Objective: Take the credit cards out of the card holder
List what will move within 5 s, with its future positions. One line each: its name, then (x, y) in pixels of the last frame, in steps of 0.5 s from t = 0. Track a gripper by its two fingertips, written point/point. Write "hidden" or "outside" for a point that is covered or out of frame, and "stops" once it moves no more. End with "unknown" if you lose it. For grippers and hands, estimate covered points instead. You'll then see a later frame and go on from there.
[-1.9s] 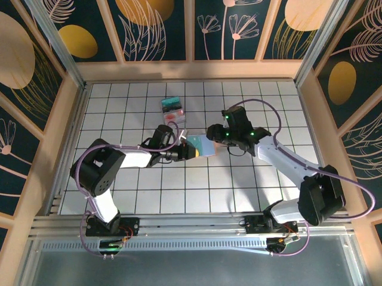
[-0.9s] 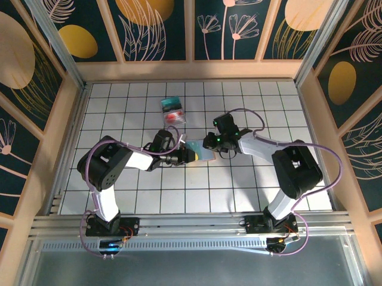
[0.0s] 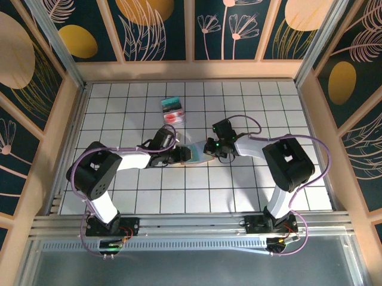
robot's left gripper: (183, 157)/(191, 155) (181, 153)/(189, 151) (170, 150)/(180, 148) (174, 151)/(181, 149) stops
robot's right gripper: (205, 151)/(206, 151) (206, 152)/(206, 152) (206, 145)/(206, 145) (197, 150)/(199, 151) (194, 151)/(197, 152) (192, 150)/(195, 151) (191, 150)/(193, 151) stops

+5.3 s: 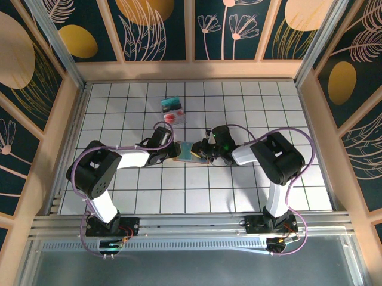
robot's left gripper: (175, 150)/(180, 149) (177, 151)/(181, 150) (179, 154)/(181, 153) (179, 154)/(181, 153) (178, 154)/(180, 153) (178, 153)/(184, 151) (183, 149)/(189, 148) (181, 149)/(190, 149) (180, 150)/(188, 150) stops
robot's right gripper: (190, 150)/(191, 151) (194, 148)/(194, 149) (194, 150)/(195, 151) (194, 151)/(195, 151) (200, 151)/(200, 152) (196, 150)/(196, 150) stops

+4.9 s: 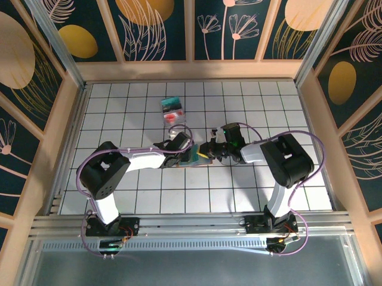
teal credit card: (192, 154) (196, 153) (204, 141) (201, 127) (198, 124) (195, 122) (191, 119) (187, 116) (178, 94) (172, 99) (171, 99)
robot's left gripper: (178, 152)/(187, 152) (177, 153)/(186, 152) (173, 146)/(189, 143) (176, 134)/(188, 130) (187, 128)/(194, 126) (190, 124)/(194, 123) (192, 122)/(192, 122) (186, 111)/(186, 111) (177, 92)/(177, 92) (173, 93)/(173, 93) (173, 97)/(173, 97)
robot's right gripper: (197, 151)/(197, 151) (200, 151)/(200, 151) (208, 140)/(208, 140) (206, 127)/(206, 127) (204, 124)/(204, 124) (200, 126)/(200, 126) (199, 128)/(199, 128) (205, 124)/(212, 124) (213, 123)/(225, 125) (220, 119)/(237, 124) (225, 118)/(243, 124)

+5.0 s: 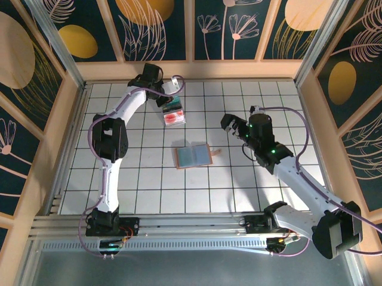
robot's left gripper: (173, 97)/(173, 97) (173, 98)/(173, 98) (174, 99)/(174, 99) (174, 103)/(174, 103) (175, 106)/(175, 106) (176, 106)/(178, 109) (175, 96)/(178, 101) (165, 103)/(173, 110) (143, 127)/(163, 127) (130, 150)/(148, 140) (128, 151)/(145, 140)
robot's right gripper: (225, 118)/(243, 124) (227, 117)/(245, 124) (229, 117)/(247, 123) (228, 117)/(247, 123) (226, 115)/(245, 122) (225, 116)/(243, 121) (221, 123)/(234, 126) (217, 132)/(227, 134) (204, 145)/(211, 146) (180, 153)/(189, 152) (181, 160)/(192, 157)

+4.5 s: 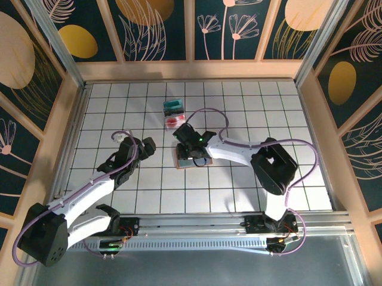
robot's left gripper: (130, 150)/(149, 140) (128, 151)/(145, 140) (130, 150)/(147, 139) (132, 146)/(151, 137) (133, 143)/(152, 135) (157, 145)/(178, 143) (156, 152)/(177, 151) (157, 156)/(177, 154) stops
robot's right gripper: (180, 153)/(189, 152) (181, 160)/(192, 157) (182, 159)/(190, 157) (186, 157)/(194, 155) (194, 154)/(201, 152) (207, 153)/(212, 152) (212, 151)/(216, 151) (201, 144)/(206, 144) (193, 148)/(195, 148) (190, 153)/(193, 154) (189, 154)/(192, 155)

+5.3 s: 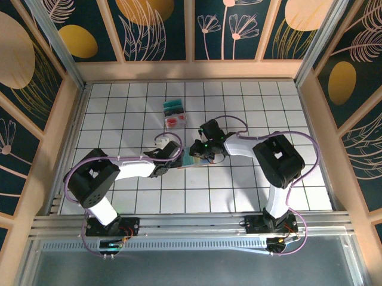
robot's right gripper: (190, 154)/(192, 155) (189, 154)/(192, 155) (189, 154)/(192, 155) (189, 155)/(192, 156) (187, 154)/(190, 155) (185, 153)/(188, 155) (188, 153)/(190, 154) (190, 152)/(192, 153) (193, 152)/(193, 152) (195, 152)/(195, 152) (198, 152)/(198, 152)

